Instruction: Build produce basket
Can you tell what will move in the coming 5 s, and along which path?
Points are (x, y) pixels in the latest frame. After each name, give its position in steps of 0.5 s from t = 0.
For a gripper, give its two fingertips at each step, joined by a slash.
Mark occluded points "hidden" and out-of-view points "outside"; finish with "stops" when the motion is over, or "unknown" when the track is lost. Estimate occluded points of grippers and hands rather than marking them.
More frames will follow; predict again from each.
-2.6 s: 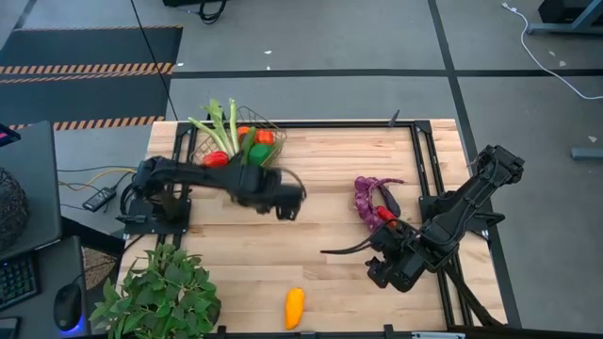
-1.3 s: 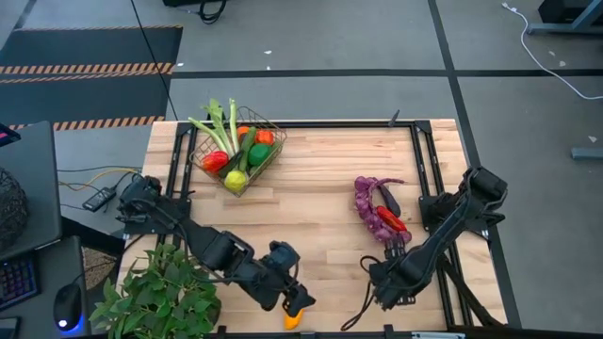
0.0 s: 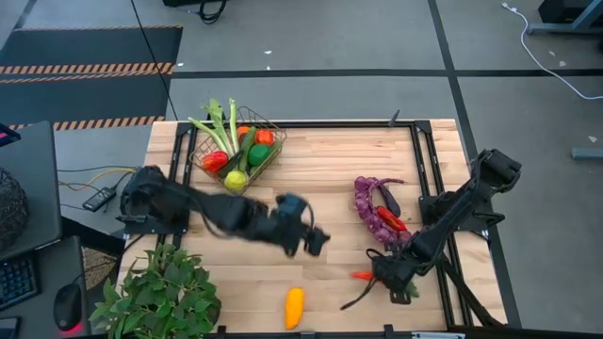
orange carrot: (384, 282) (341, 252) (304, 191) (296, 152) (295, 142) (295, 138) (296, 136) (287, 132) (247, 131) (243, 144) (246, 155)
robot's left gripper: (309, 229)/(330, 240) (293, 162)/(309, 178) (259, 145)/(276, 160) (252, 121)/(273, 124) (291, 122)/(309, 119) (294, 126)/(311, 126) (299, 127)/(304, 127) (291, 122)/(296, 123) (244, 123)/(251, 125) (240, 119)/(256, 126) (259, 121)/(274, 131)
robot's right gripper: (386, 285)/(386, 278) (340, 257)/(342, 251) (301, 197)/(304, 194) (291, 158)/(292, 155) (290, 147)/(290, 145) (290, 143)/(290, 141) (290, 140)/(291, 139) (291, 154)/(293, 152) (293, 152)/(297, 150) (294, 157)/(297, 156) (309, 178)/(318, 175)

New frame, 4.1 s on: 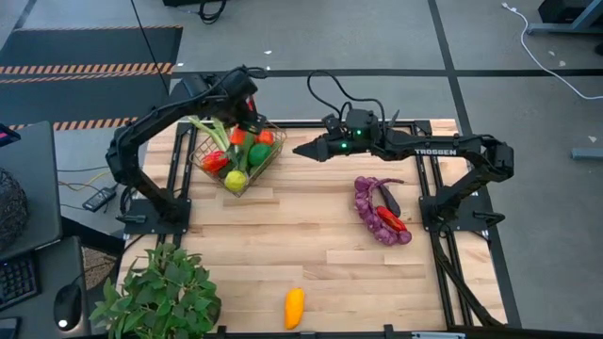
orange carrot: (239, 131) (244, 148) (246, 155) stops
dark purple eggplant: (389, 200) (389, 200) (389, 200) (389, 200) (389, 200) (389, 200) (389, 198) hidden hidden (350, 158) (328, 148)
red chili pepper: (391, 218) (391, 218) (391, 218) (391, 218) (391, 218) (390, 219) (385, 219) (382, 217) (380, 215) stops
string of purple onions: (377, 212) (377, 212) (377, 212) (377, 212) (377, 212) (377, 212) (376, 213) (374, 213) (372, 213) (359, 212) (355, 211)
robot's left gripper: (242, 121)/(249, 124) (241, 121)/(258, 129) (259, 123)/(274, 132) (269, 143)/(281, 155) (274, 155)/(286, 168) (274, 155)/(286, 167) (273, 150)/(285, 161) (272, 148)/(285, 159) (272, 147)/(285, 158) (272, 146)/(285, 158) (268, 137)/(283, 147)
robot's right gripper: (293, 150)/(297, 148) (294, 161)/(297, 159) (317, 179)/(327, 176) (360, 198)/(373, 191) (385, 209)/(397, 203) (387, 211)/(399, 206) (387, 206)/(398, 200) (390, 210)/(397, 207) (384, 205)/(390, 203) (350, 176)/(356, 173) (323, 171)/(327, 169)

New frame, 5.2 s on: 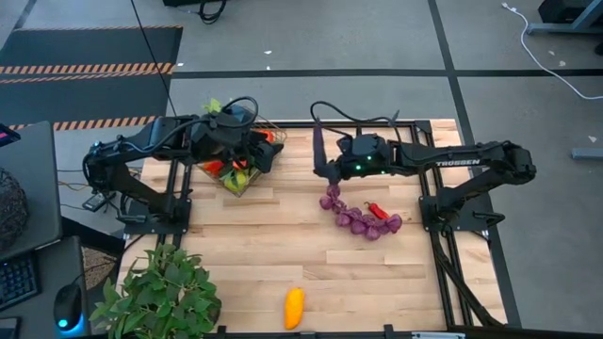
dark purple eggplant: (319, 149) (309, 144) (302, 146) (302, 142) (303, 142) (286, 144) (263, 150) (244, 156) (231, 160) (231, 161) hidden
robot's left gripper: (268, 136)/(283, 146) (257, 132)/(275, 135) (287, 129)/(301, 130) (300, 138)/(315, 140) (305, 142)/(313, 143) (293, 141)/(299, 142) (243, 133)/(250, 136) (223, 143)/(235, 148) (235, 143)/(252, 151) (282, 155)/(298, 164) (286, 170)/(301, 182)
robot's right gripper: (314, 171)/(318, 169) (303, 168)/(305, 166) (297, 172)/(298, 170) (296, 168)/(297, 166) (296, 167)/(297, 165) (300, 177)/(304, 172) (305, 185)/(311, 180) (305, 183)/(311, 177) (315, 195)/(322, 190) (347, 214)/(357, 208) (373, 210)/(382, 200)

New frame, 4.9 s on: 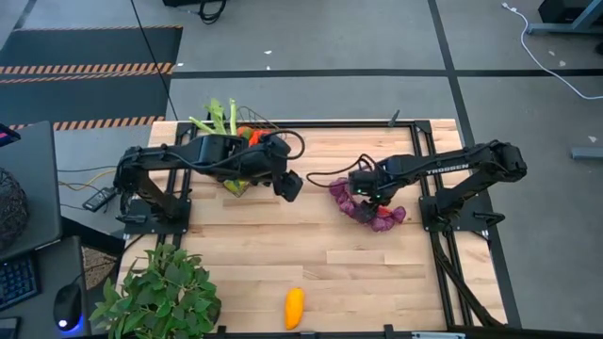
red chili pepper: (382, 211) (382, 211) (380, 210) (376, 209) (372, 208) (349, 194) (326, 181) (313, 172) (309, 166) stops
string of purple onions: (361, 205) (362, 205) (367, 206) (365, 206) (362, 206) (347, 205) (333, 204) (327, 203) stops
robot's left gripper: (286, 168)/(301, 179) (287, 171)/(301, 183) (287, 171)/(301, 183) (286, 169)/(301, 181) (286, 169)/(301, 180) (286, 169)/(301, 179) (296, 158)/(311, 168) (297, 149)/(312, 157) (301, 144)/(316, 152) (304, 145)/(317, 152) (309, 149)/(322, 156)
robot's right gripper: (367, 213)/(376, 203) (381, 213)/(389, 203) (381, 217)/(390, 208) (376, 215)/(381, 210) (369, 210)/(372, 207) (340, 192)/(343, 190) (314, 177)/(315, 175) (306, 170)/(307, 168) (305, 167)/(306, 165) stops

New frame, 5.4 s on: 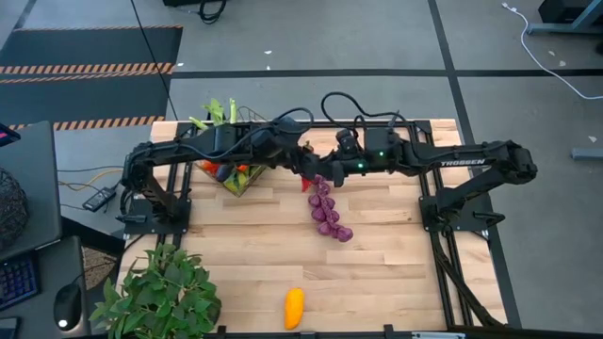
red chili pepper: (307, 168) (267, 159) (253, 154) (241, 150) stops
robot's left gripper: (312, 156)/(318, 159) (273, 151)/(280, 155) (242, 125)/(250, 128) (234, 122)/(252, 129) (265, 165)/(279, 174) (269, 215)/(283, 227) (279, 254)/(295, 262) (296, 292)/(311, 297) (288, 300)/(306, 306) stops
robot's right gripper: (306, 164)/(307, 162) (311, 167)/(319, 161) (311, 165)/(318, 158) (315, 182)/(321, 172) (333, 195)/(342, 186) (347, 233)/(359, 225) (365, 267)/(373, 254) (381, 284)/(385, 268) stops

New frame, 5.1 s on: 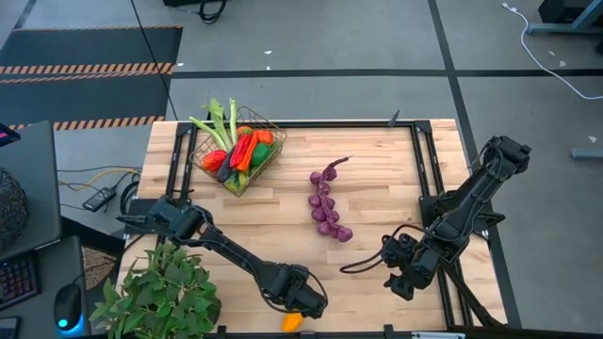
yellow pepper: (295, 313) (291, 284) (286, 256) (281, 200) (269, 144) (253, 128) (241, 131) (230, 134) (224, 137) (219, 140) (216, 142)
robot's left gripper: (290, 302)/(309, 308) (290, 305)/(301, 311) (285, 270)/(295, 278) (289, 197)/(298, 206) (268, 131)/(279, 138) (255, 111)/(265, 119) (238, 107)/(249, 117) (230, 123)/(242, 132) (229, 126)/(242, 139) (235, 139)/(255, 150) (252, 152)/(276, 156)
robot's right gripper: (385, 285)/(389, 268) (386, 285)/(390, 268) (389, 286)/(393, 269) (386, 277)/(393, 261) (372, 255)/(384, 244) (365, 244)/(377, 234) (361, 236)/(374, 226) (358, 233)/(371, 223) (358, 235)/(371, 226) (342, 221)/(354, 213) (335, 212)/(346, 205)

